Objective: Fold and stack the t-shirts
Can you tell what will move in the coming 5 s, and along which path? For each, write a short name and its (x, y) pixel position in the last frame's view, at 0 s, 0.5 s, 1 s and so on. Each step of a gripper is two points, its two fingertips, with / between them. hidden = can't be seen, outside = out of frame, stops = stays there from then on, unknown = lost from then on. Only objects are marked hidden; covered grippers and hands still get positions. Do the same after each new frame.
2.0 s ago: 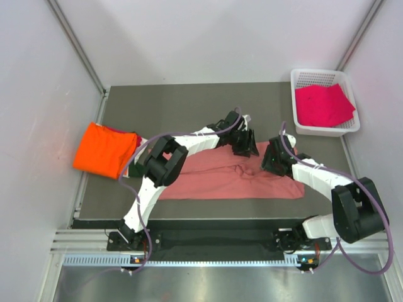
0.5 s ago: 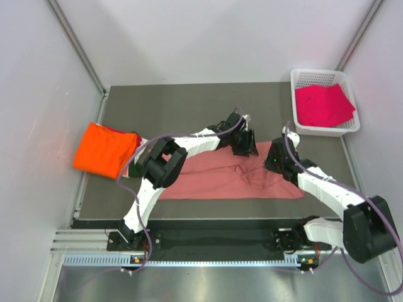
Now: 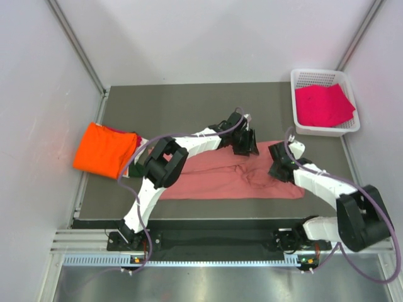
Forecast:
robot's left gripper: (249, 155)/(258, 154) (249, 154)/(258, 153) (246, 156)/(255, 155) (236, 156)/(246, 155) (216, 148)/(226, 146) (233, 162)/(243, 162) (251, 166)/(261, 168) (244, 171)/(254, 173) (188, 144)/(199, 142) (180, 153)/(191, 151) (180, 154)/(191, 152)
robot's right gripper: (274, 172)/(279, 175) (285, 176)/(290, 180) (283, 174)/(288, 177) (276, 169)/(286, 174) (284, 178)/(285, 179) (284, 186)/(293, 193) (289, 191)/(291, 193) (296, 184)/(300, 188) (287, 175)/(293, 179) (283, 185)/(288, 189) (283, 188)/(288, 192)

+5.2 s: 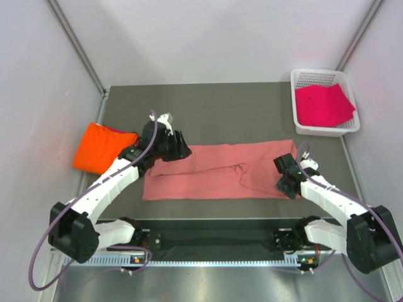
salmon pink t-shirt: (225, 172) (225, 172) (225, 172) (225, 172) (219, 164) (213, 155) (211, 150) stops
robot's left gripper: (180, 154)/(191, 152) (180, 154)/(191, 152) (180, 154)/(191, 152) (182, 155)/(193, 154) (183, 155)/(193, 154) (180, 159)/(191, 157) (182, 165)/(193, 164) (189, 174)/(201, 176) (176, 165)/(188, 164) stops
robot's right gripper: (282, 188)/(288, 192) (281, 187)/(288, 191) (278, 172)/(295, 186) (273, 183)/(288, 199) (270, 172)/(280, 184) (262, 122)/(267, 126) (249, 111)/(263, 119) (248, 115)/(263, 120) (252, 119)/(259, 120) (261, 122)/(271, 126) (255, 111)/(264, 112)

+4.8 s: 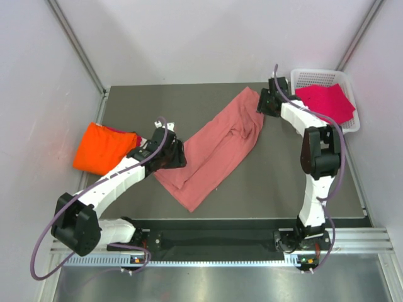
salmon pink t-shirt: (213, 149) (213, 149) (213, 149) (214, 149) (215, 148) (215, 148) (215, 148) (216, 147) (223, 148) (230, 152) (232, 150)
robot's left gripper: (174, 163)/(186, 162) (174, 163)/(186, 162) (174, 163)/(185, 162) (174, 163)/(185, 162) (172, 164)/(184, 163) (164, 162)/(178, 160) (157, 168)/(172, 165) (162, 173)/(171, 171) (189, 186)/(197, 186) (212, 203)/(219, 203) (200, 205)/(209, 205)
robot's right gripper: (258, 112)/(267, 114) (252, 117)/(260, 117) (260, 122)/(260, 122) (268, 125)/(277, 130) (266, 117)/(278, 121) (271, 118)/(278, 120) (264, 121)/(270, 123) (264, 123)/(268, 124) (258, 115)/(262, 116) (256, 110)/(260, 112) (257, 108)/(266, 111)

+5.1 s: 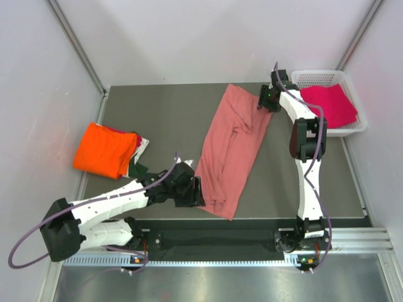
robot's left gripper: (192, 205)/(204, 204) (176, 192)/(190, 190) (187, 189)/(195, 188) (191, 193)/(196, 192) (189, 194)/(189, 194) stops
robot's right gripper: (258, 109)/(269, 111) (254, 97)/(264, 97) (240, 108)/(246, 107) (237, 113)/(242, 112) (239, 116)/(239, 116) (241, 115)/(242, 115) (244, 114)/(247, 114) (246, 114)/(246, 114) (263, 114)/(264, 115) (263, 108)/(270, 112) (260, 103)/(266, 107)

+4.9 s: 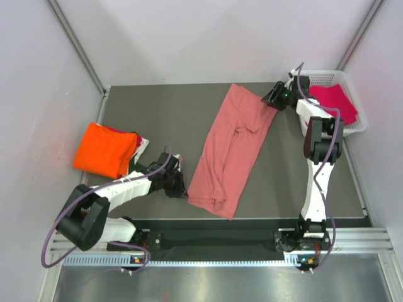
robot's left gripper: (187, 196)/(187, 196) (187, 196)/(187, 196) (187, 196)/(187, 196) (182, 194)/(192, 192) (191, 194)/(192, 193) (201, 198)/(201, 198) (210, 206)/(210, 206) (197, 202)/(207, 200) (195, 203)/(204, 202) (200, 202)/(207, 202) (207, 203)/(207, 203)
robot's right gripper: (261, 101)/(267, 105) (260, 105)/(263, 107) (265, 104)/(269, 106) (264, 116)/(272, 119) (260, 139)/(266, 142) (260, 121)/(262, 122) (258, 112)/(266, 116) (264, 148)/(283, 155) (255, 190)/(266, 194) (248, 210)/(255, 212) (252, 211)/(252, 211)

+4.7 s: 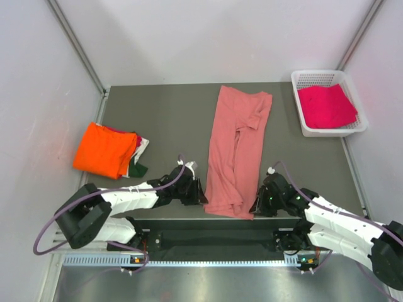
salmon pink t-shirt: (237, 152) (237, 151) (237, 146) (239, 134) (239, 129) stops
robot's left gripper: (203, 203)/(208, 202) (208, 202)/(208, 202) (207, 196)/(207, 196) (214, 155)/(214, 155) (219, 131)/(219, 131) (213, 119)/(224, 110) (191, 135)/(207, 128) (178, 149)/(194, 143) (179, 143)/(194, 137) (192, 151)/(205, 147) (197, 156)/(210, 153)
robot's right gripper: (250, 211)/(253, 212) (252, 209)/(252, 209) (255, 199)/(255, 199) (263, 160)/(263, 160) (264, 135)/(264, 135) (257, 122)/(272, 132) (269, 131)/(286, 140) (265, 142)/(281, 151) (270, 149)/(281, 156) (258, 156)/(267, 160) (259, 161)/(259, 161)

